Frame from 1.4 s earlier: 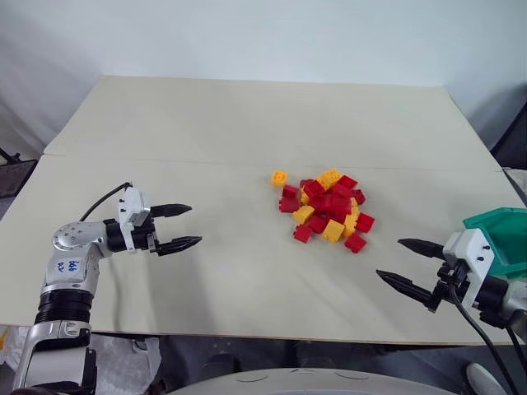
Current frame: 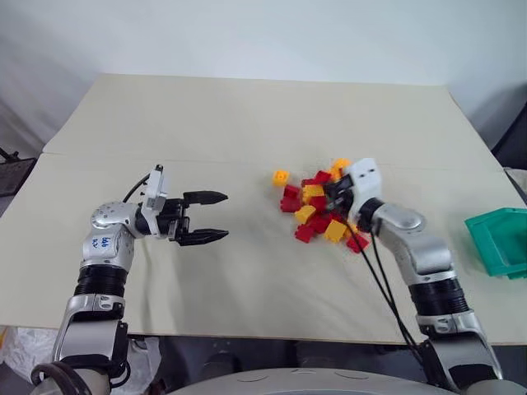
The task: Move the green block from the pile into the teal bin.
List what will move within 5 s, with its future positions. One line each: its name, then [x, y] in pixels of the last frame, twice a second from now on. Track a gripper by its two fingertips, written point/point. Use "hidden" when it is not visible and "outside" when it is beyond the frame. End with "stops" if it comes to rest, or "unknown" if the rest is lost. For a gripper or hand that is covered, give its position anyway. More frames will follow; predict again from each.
green block: hidden [328, 200] [330, 199] [334, 200] [331, 198] [337, 198] [337, 202] [344, 197] [452, 187] hidden [517, 249]
small red block: hidden [417, 185] [417, 183] [419, 183] hidden hidden hidden hidden [436, 187] [422, 182] [419, 180]
long red block: hidden hidden hidden [384, 189] [380, 188] [385, 191] [385, 191] [387, 191] [396, 193] [385, 189] [382, 188]
small red block: [323, 178] [313, 167] [311, 167] [315, 167] [313, 166] [318, 165] [317, 167] [319, 166] [326, 168] [317, 166] [314, 165]
long yellow block: [339, 169] [335, 163] [337, 164] [341, 165] [338, 164] hidden [343, 165] hidden [354, 165] [342, 163] [339, 162]
small yellow block: [335, 231] [329, 230] [330, 230] [334, 230] [332, 229] [338, 230] [343, 233] [340, 232] [347, 235] [338, 231] [336, 230]
small red block: [357, 243] [352, 241] [354, 241] [357, 242] [355, 240] [361, 242] [361, 243] [363, 244] [370, 246] [362, 242] [359, 241]
left gripper: [228, 197]/[229, 233] [229, 196]/[231, 232] [232, 195]/[235, 231] [232, 195]/[236, 230] [233, 194]/[236, 230] [237, 196]/[241, 232] [233, 197]/[239, 233] [236, 197]/[241, 233] [279, 184]/[285, 221] [312, 184]/[314, 222] [288, 178]/[294, 212]
right gripper: [324, 188]/[324, 207] [330, 182]/[332, 204] [347, 193]/[351, 215] [381, 204]/[371, 222] [382, 179]/[365, 216] [327, 188]/[319, 211] [333, 195]/[329, 219] [339, 189]/[332, 207] [448, 180]/[433, 195] outside [474, 178]/[448, 197]

